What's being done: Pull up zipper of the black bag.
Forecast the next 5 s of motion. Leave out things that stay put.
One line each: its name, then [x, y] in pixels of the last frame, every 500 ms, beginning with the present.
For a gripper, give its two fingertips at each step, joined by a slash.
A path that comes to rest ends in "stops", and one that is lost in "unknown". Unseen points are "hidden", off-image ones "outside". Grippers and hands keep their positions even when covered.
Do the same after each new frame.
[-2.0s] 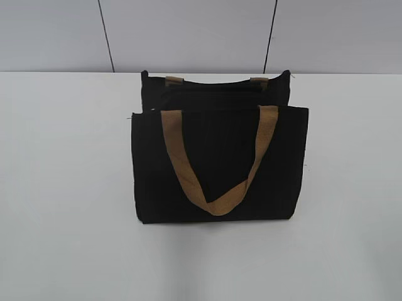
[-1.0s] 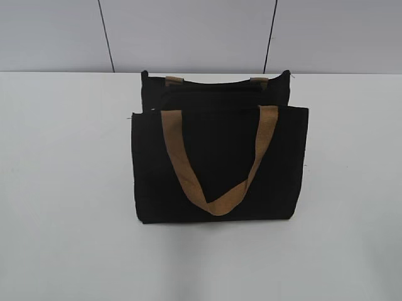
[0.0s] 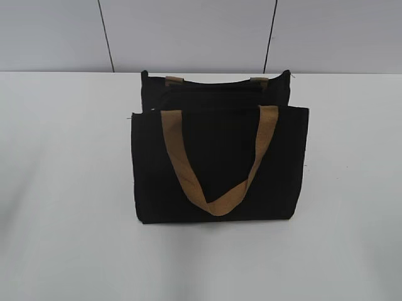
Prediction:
robot's left gripper: outside [86, 130]/[98, 144] [143, 153]/[149, 166] [156, 146]/[156, 147] [131, 97]/[132, 97] [111, 74]/[112, 75] [105, 57]/[106, 58] [103, 56]/[104, 57] [104, 56]/[105, 57] [108, 57]/[109, 58] [110, 57]/[111, 58]
robot's right gripper: outside outside outside outside outside outside [386, 142]/outside [206, 89]/[238, 84] [126, 95]/[147, 94] [130, 95]/[148, 96] [147, 93]/[147, 93]

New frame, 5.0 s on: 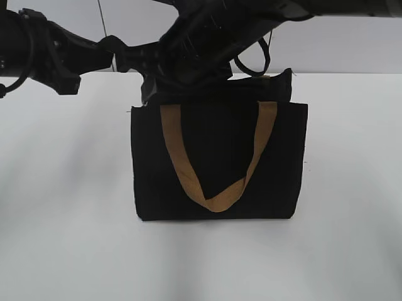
silver zipper pull: [146, 88] [151, 84] [179, 85] [206, 87] [252, 89] [272, 96] [268, 96] stops
robot's left gripper: [110, 57]/[111, 58] [99, 72]/[100, 73] [81, 94]/[81, 94] [78, 98]/[79, 98] [80, 107]/[81, 107] [64, 104]/[81, 105] [57, 82]/[86, 87] [57, 85]/[92, 97] [6, 142]/[44, 163] outside outside
robot's right gripper: [147, 94]/[147, 94] [154, 87]/[154, 87] [174, 91]/[174, 91] [207, 86]/[207, 86] [276, 82]/[276, 82] [283, 78]/[297, 67] [283, 52]/[314, 26] [357, 111]/[391, 78] outside outside outside

